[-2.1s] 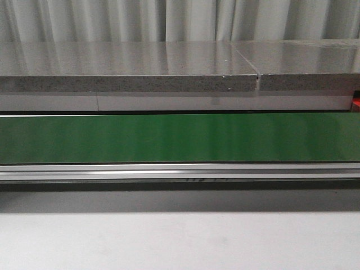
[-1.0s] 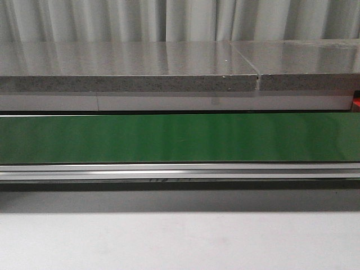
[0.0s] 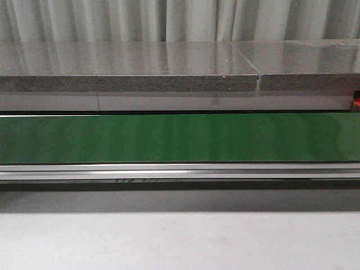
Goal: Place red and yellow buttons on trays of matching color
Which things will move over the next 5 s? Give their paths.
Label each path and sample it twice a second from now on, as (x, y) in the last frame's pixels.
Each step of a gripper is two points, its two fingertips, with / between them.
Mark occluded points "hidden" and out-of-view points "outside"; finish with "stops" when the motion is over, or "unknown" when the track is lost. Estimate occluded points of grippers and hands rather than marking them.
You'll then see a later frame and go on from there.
yellow push button: hidden hidden hidden hidden hidden hidden hidden (3, 127) (9, 118) (21, 116) (37, 116)

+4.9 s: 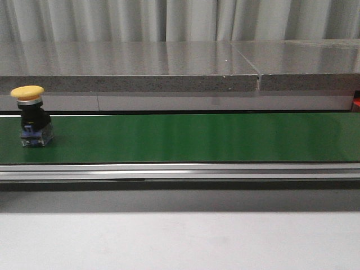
yellow push button: (34, 116) (48, 116) (64, 116) (79, 116) (95, 116) (111, 115) (127, 115) (142, 115) (157, 115) (174, 115) (190, 114)
red push button: hidden hidden hidden hidden hidden hidden hidden (3, 127) (5, 121) (13, 117) (26, 115)

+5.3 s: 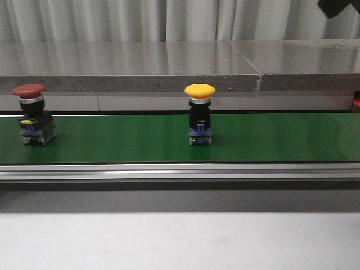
yellow push button: (200, 114) (217, 114) (232, 114) (253, 108) (300, 81) (346, 54) hidden hidden hidden hidden hidden
red push button: (35, 115) (52, 115) (66, 114) (81, 114) (95, 114) (110, 114) (124, 114) (140, 114) (158, 113) (173, 113) (189, 113)
robot's right gripper: (325, 4)/(355, 3) (254, 28)/(287, 30) (235, 80)/(265, 78) (231, 91)/(250, 89) (241, 59)/(262, 59) (341, 26)/outside outside outside stops

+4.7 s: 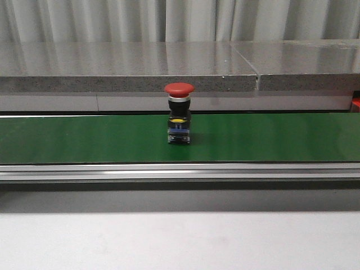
red push button: (179, 113) (195, 113) (211, 113) (227, 113) (243, 113) (259, 109) (269, 92) hidden hidden hidden hidden
robot's right gripper: outside outside outside (340, 30)/outside (275, 54)/(306, 55) (245, 94)/(272, 94) (249, 91)/(267, 90) (347, 43)/outside outside outside outside

